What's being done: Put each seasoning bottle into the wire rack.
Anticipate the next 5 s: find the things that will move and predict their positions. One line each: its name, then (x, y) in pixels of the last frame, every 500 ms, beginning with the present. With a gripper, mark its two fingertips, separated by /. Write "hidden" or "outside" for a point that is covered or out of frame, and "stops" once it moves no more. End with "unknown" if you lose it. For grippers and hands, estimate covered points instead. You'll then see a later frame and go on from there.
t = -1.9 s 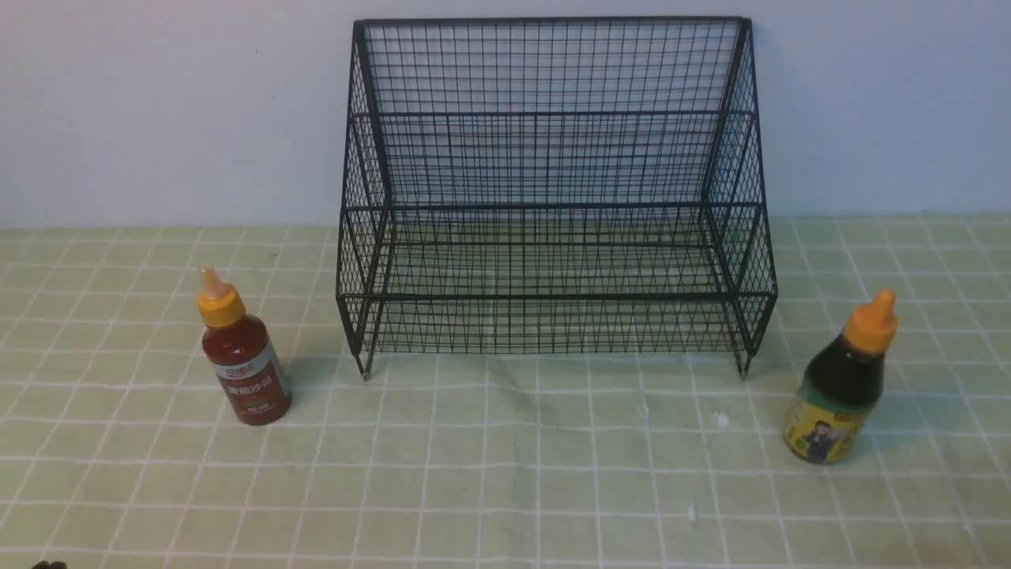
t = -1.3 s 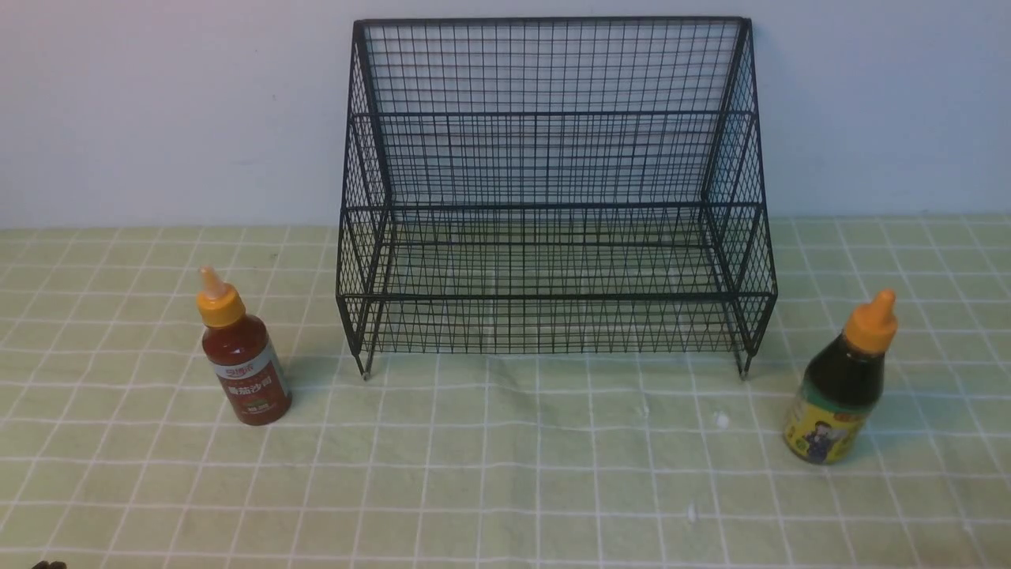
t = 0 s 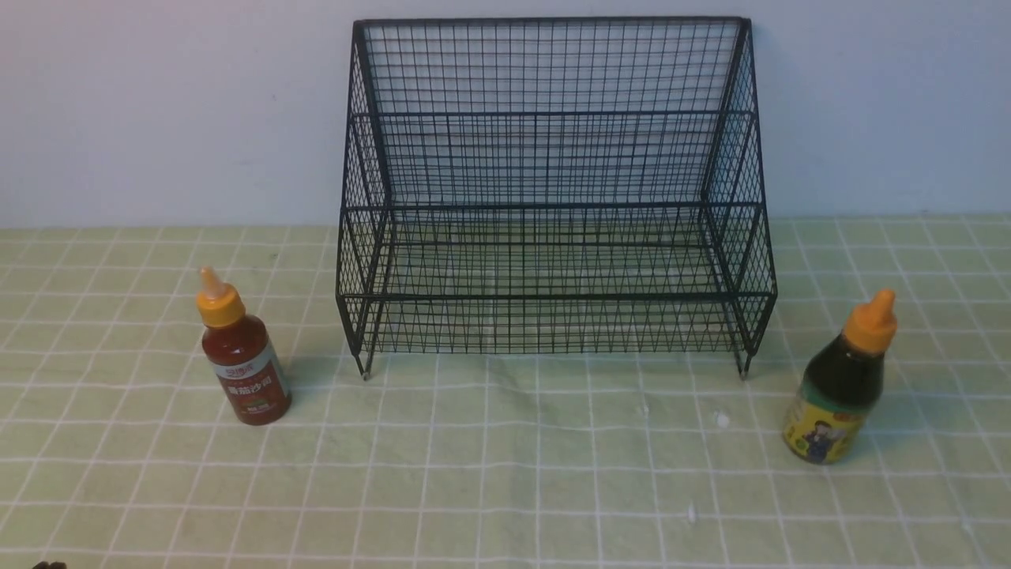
dark sauce bottle with orange cap: (839, 387) (839, 387) (840, 387) (844, 386) (839, 294) (740, 255) (679, 243) (676, 265) stops
robot's right gripper: outside (979, 234)/outside (847, 310)/(923, 310) (849, 327)/(887, 327) (904, 113)/(948, 112) (715, 93)/(752, 87) (663, 203)/(695, 194) (680, 161)/(739, 146) outside outside outside

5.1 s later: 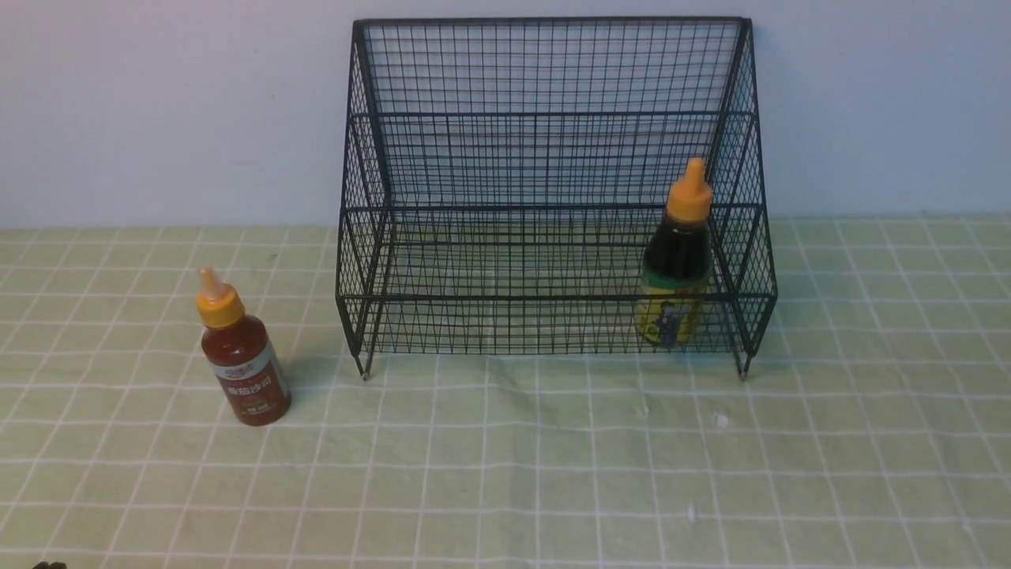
red sauce bottle with orange cap: (242, 356) (242, 356) (242, 356) (242, 356) (242, 356) (242, 356) (242, 356) (242, 356) (242, 356) (242, 356) (240, 330)
robot's left gripper: outside outside outside outside outside (54, 564)/(54, 564) outside (96, 276)/(96, 276) (177, 221)/(177, 221) (186, 259)/(238, 264) (195, 305)/(257, 312)

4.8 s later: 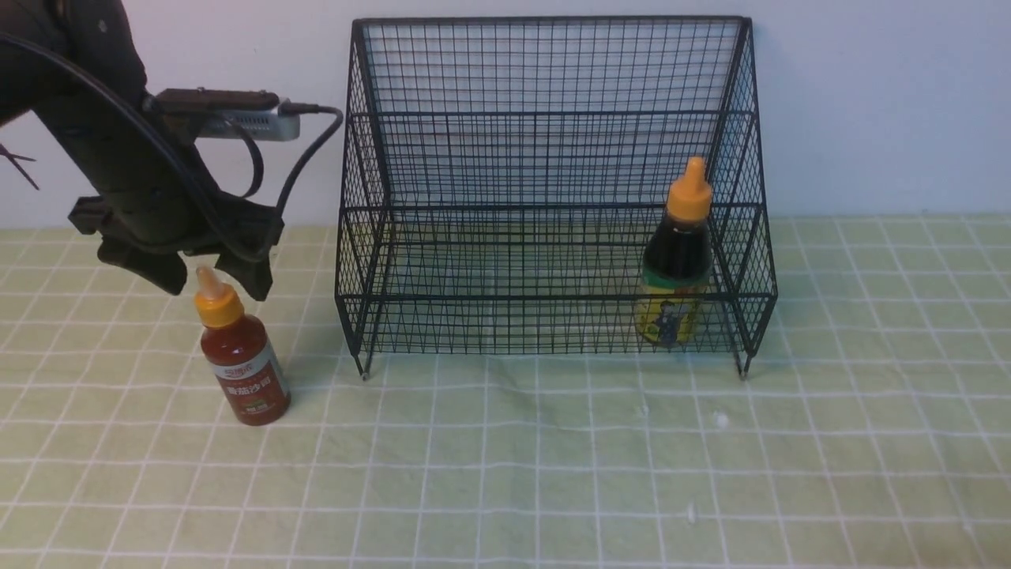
red sauce bottle with orange cap: (242, 356) (237, 292) (248, 243) (318, 249) (389, 255) (406, 272) stops
robot's left gripper: (190, 287)/(261, 294) (206, 319)/(242, 323) (219, 128)/(259, 135) (344, 118)/(383, 131) (387, 182)/(421, 194) (395, 221)/(431, 235) (337, 120)/(358, 128) (107, 9)/(107, 9) outside outside (26, 515)/(26, 515)

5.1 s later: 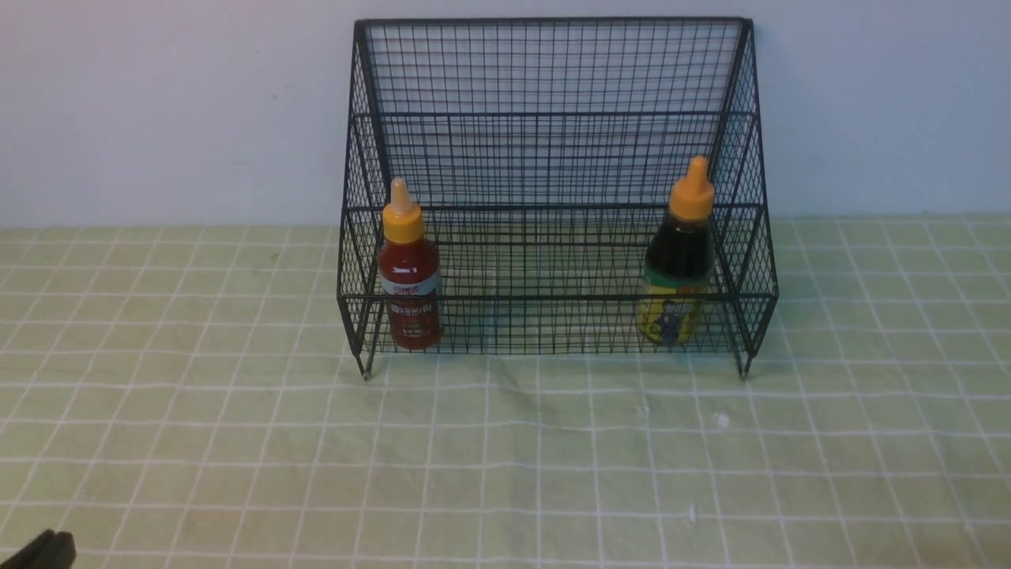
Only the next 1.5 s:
robot's left gripper: (54, 551)/(54, 551) outside stops

